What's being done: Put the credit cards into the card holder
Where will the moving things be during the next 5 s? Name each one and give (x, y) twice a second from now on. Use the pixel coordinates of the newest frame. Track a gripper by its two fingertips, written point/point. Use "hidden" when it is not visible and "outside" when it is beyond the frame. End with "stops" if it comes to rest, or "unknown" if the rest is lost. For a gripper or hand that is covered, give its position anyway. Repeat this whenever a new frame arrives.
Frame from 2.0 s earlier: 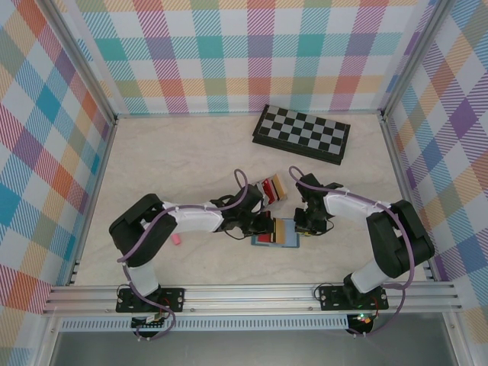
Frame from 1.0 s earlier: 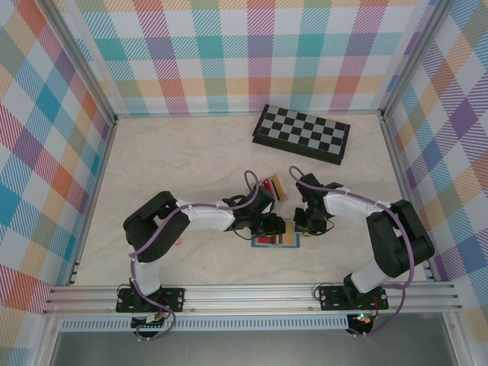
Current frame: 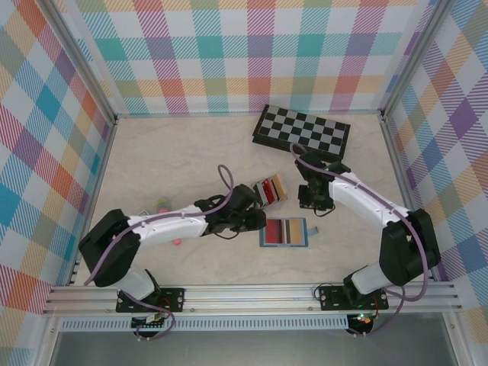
gold credit card with black stripe: (278, 187) (278, 187) (279, 187) (280, 188) (280, 188) (280, 188) (280, 188) (278, 183) (292, 201) (304, 223) (304, 228)
robot's left gripper: (254, 222)/(262, 221) (226, 209)/(237, 202) (244, 200)/(254, 193) (246, 202)/(255, 197) (246, 202)/(253, 197) (246, 203)/(253, 198) (246, 203)/(253, 199) (245, 205)/(252, 200) (244, 206)/(253, 202) (255, 226)/(265, 223) (254, 230)/(264, 227)
robot's right gripper: (306, 205)/(314, 205) (271, 182)/(280, 181) (278, 184)/(289, 181) (277, 185)/(288, 182) (280, 183)/(291, 179) (283, 181)/(288, 180) (284, 179)/(288, 178) (280, 175)/(281, 175) (294, 193)/(295, 193) (306, 223)/(306, 223) (305, 225)/(305, 225)

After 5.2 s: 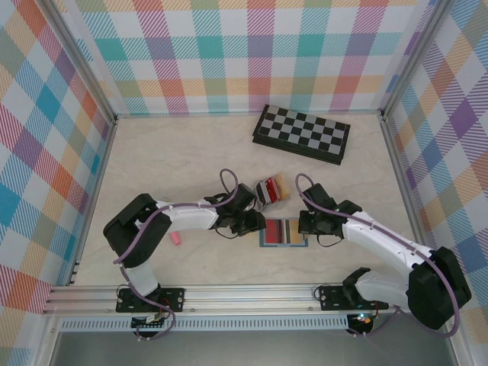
gold credit card with black stripe: (293, 231) (285, 231) (278, 231) stops
gold credit card with black stripe: (303, 230) (305, 228) (306, 226) (302, 225) (291, 228) (287, 229) (285, 229) (291, 227) (293, 226) (290, 227) (287, 228)
robot's right gripper: (306, 225)/(306, 225) (300, 225)/(300, 225) (293, 221)/(293, 221) (301, 214)/(301, 214) (288, 227)/(288, 227) (285, 229)/(285, 229) (287, 231)/(288, 231) (292, 228)/(292, 228) (292, 227)/(292, 227) (289, 228)/(290, 228) (288, 229)/(288, 229)

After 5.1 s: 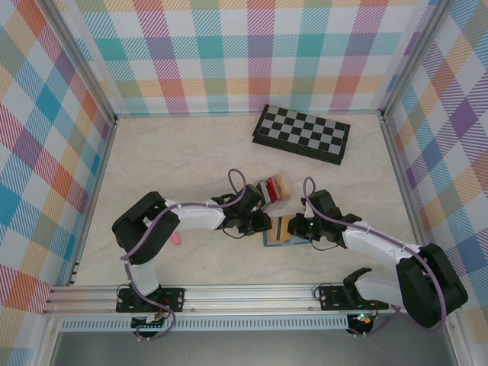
gold credit card with black stripe: (286, 228) (285, 232) (285, 230) (281, 228) (280, 229) (280, 230) (278, 230) (275, 229) stops
robot's right gripper: (288, 229)/(288, 229) (289, 233)/(289, 233) (287, 230)/(287, 230) (284, 229)/(284, 229) (280, 230)/(285, 232) (283, 229)/(286, 230) (281, 229)/(283, 230) (278, 226)/(280, 226) (287, 212)/(299, 214) (297, 227)/(313, 229) (294, 227)/(304, 228)

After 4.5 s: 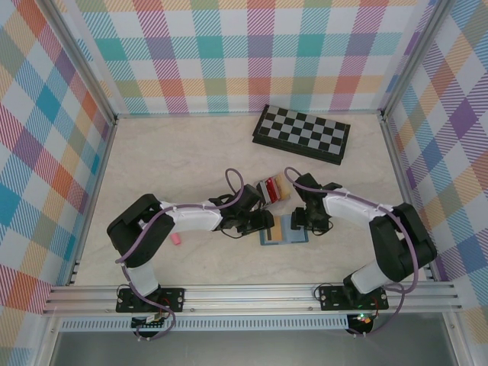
robot's left gripper: (258, 229)/(271, 225) (258, 229)/(270, 224) (259, 226)/(269, 222) (269, 219)/(280, 215) (272, 225)/(283, 221) (272, 225)/(282, 222) (268, 225)/(279, 222) (260, 222)/(270, 220) (263, 231)/(272, 229) stops
robot's right gripper: (297, 227)/(313, 229) (294, 227)/(304, 228) (291, 227)/(300, 228) (284, 228)/(292, 229) (296, 227)/(306, 229) (299, 224)/(303, 225) (301, 224)/(301, 224) (300, 223)/(301, 223) (299, 223)/(300, 223) (289, 221)/(289, 221) (284, 224)/(285, 224)

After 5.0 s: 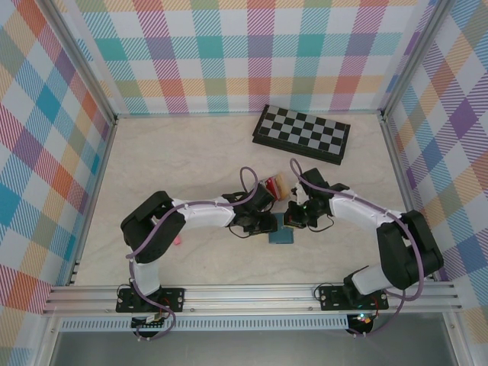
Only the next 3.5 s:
robot's left gripper: (265, 231)/(274, 229) (265, 231)/(274, 229) (265, 230)/(274, 229) (266, 230)/(274, 229) (227, 204)/(247, 202) (143, 193)/(171, 186) (147, 187)/(173, 182) (155, 183)/(180, 181)
robot's right gripper: (284, 224)/(285, 224) (282, 226)/(283, 226) (281, 226)/(281, 226) (281, 226)/(281, 226) (299, 183)/(323, 189) (327, 189)/(354, 191) (321, 177)/(347, 177) (323, 177)/(348, 177)

